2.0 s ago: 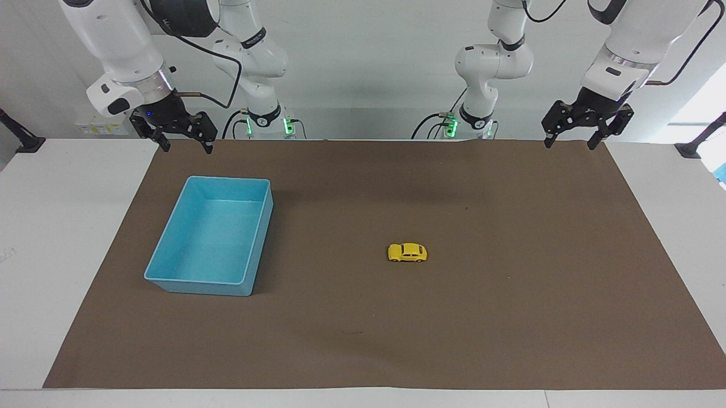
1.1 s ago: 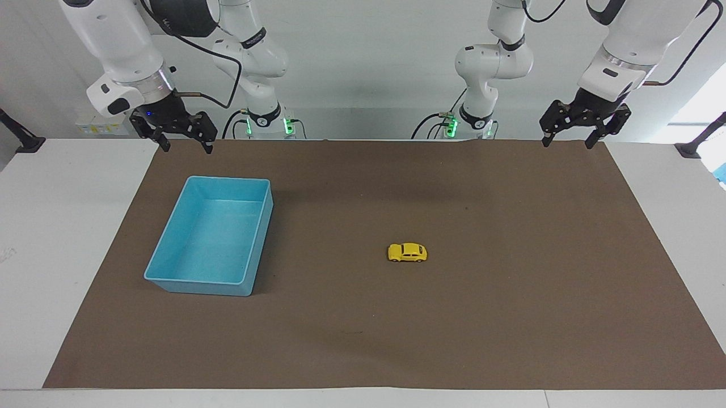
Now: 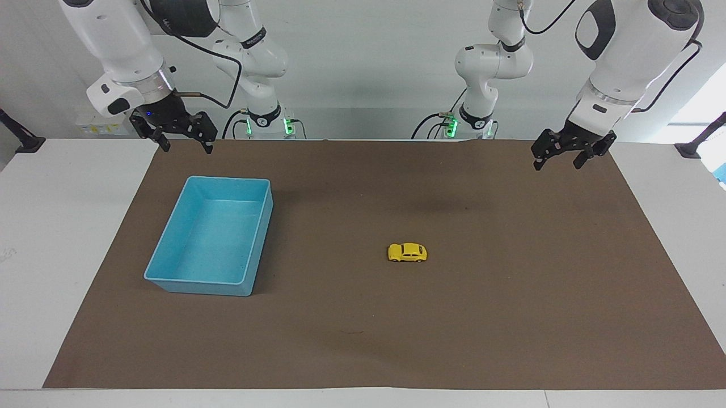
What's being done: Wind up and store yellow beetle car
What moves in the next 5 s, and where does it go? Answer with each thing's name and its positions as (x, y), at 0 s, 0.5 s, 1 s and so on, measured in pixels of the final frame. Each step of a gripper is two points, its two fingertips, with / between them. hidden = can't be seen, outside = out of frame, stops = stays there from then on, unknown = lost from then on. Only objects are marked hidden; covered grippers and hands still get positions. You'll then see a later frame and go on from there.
yellow beetle toy car: (407, 253) (407, 253) (407, 253) (407, 253) (407, 253) (407, 253) (407, 253) (407, 253) (407, 250) (409, 249) (423, 249)
robot's left gripper: (540, 167)/(577, 165) (536, 178)/(568, 169) (536, 185)/(557, 167) (526, 197)/(532, 172) (498, 217)/(495, 189) (448, 239)/(444, 211) (422, 252)/(416, 225) (408, 260)/(401, 233) (408, 256)/(404, 241) (409, 255)/(406, 243) (423, 255)/(419, 243)

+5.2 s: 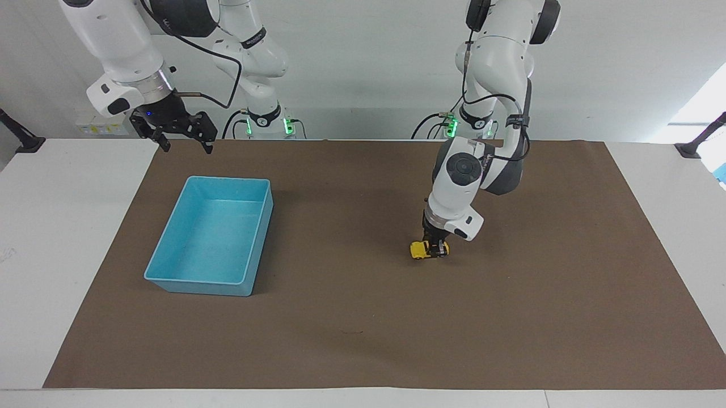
yellow beetle toy car: (429, 249) (461, 250) (445, 251) (364, 254) (282, 257) stops
robot's left gripper: (432, 255)/(428, 243) (463, 256)/(460, 244) (472, 265)/(467, 242) (489, 262)/(482, 233) (488, 261)/(480, 232) (489, 261)/(481, 232) (495, 263)/(486, 234) (502, 255)/(496, 226) (509, 239)/(515, 212) (519, 230)/(539, 211) (526, 220)/(558, 212)
robot's right gripper: (169, 148)/(208, 150) (169, 148)/(208, 150) (169, 148)/(208, 150) (169, 148)/(208, 150) (169, 148)/(208, 150) (169, 148)/(208, 150) (169, 148)/(208, 150) (166, 148)/(205, 151) (183, 150)/(223, 153) (206, 156)/(243, 164) (225, 163)/(256, 177)

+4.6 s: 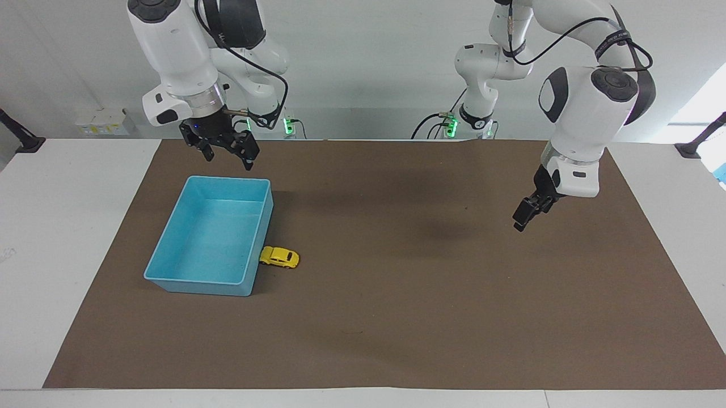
robot's left gripper: (522, 228)/(545, 211) (527, 216)/(562, 212) (535, 199)/(572, 198) (540, 173)/(579, 172) (542, 151)/(582, 151) (547, 144)/(588, 143) (545, 143)/(586, 142) (552, 143)/(592, 142) stops
robot's right gripper: (212, 158)/(248, 167) (231, 164)/(261, 180) (260, 166)/(276, 191) (282, 185)/(287, 213) (284, 201)/(283, 229) (291, 224)/(289, 252) (282, 238)/(280, 264) (280, 239)/(277, 265) (278, 239)/(275, 265) (279, 249)/(278, 261) (287, 245)/(286, 258)

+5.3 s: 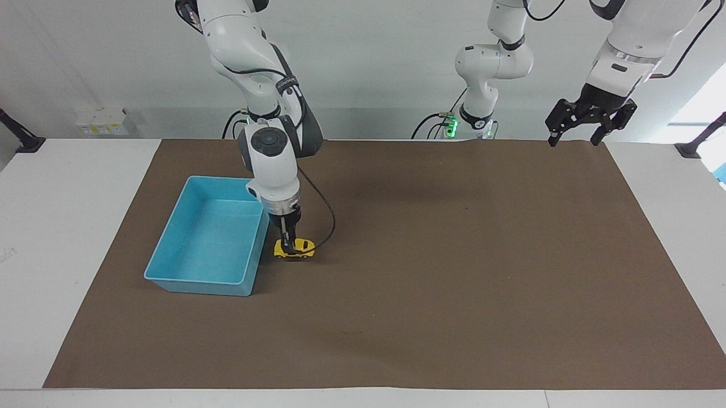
yellow beetle toy car: (294, 248) (294, 232) (288, 211) (270, 197) (235, 194) (213, 193) (214, 204) (218, 222) (220, 228) (225, 229) (227, 228)
robot's right gripper: (291, 240)/(291, 253) (290, 223)/(293, 235) (283, 205)/(290, 217) (261, 188)/(272, 197) (226, 186)/(241, 191) (201, 187)/(218, 189) (207, 201)/(223, 201) (210, 217)/(226, 216) (212, 224)/(227, 222) (217, 224)/(232, 222) (219, 223)/(233, 221)

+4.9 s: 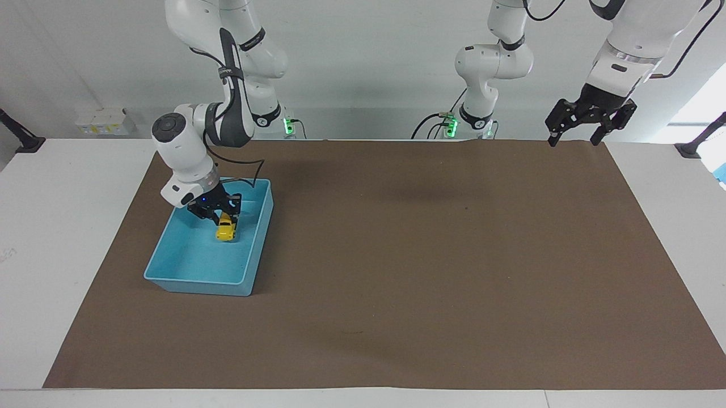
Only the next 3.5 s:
robot's right gripper: (219, 223)/(233, 221) (217, 223)/(236, 220) (211, 225)/(243, 220) (197, 217)/(231, 215) (189, 196)/(225, 197) (208, 183)/(246, 183) (186, 153)/(226, 153) (182, 145)/(222, 145)

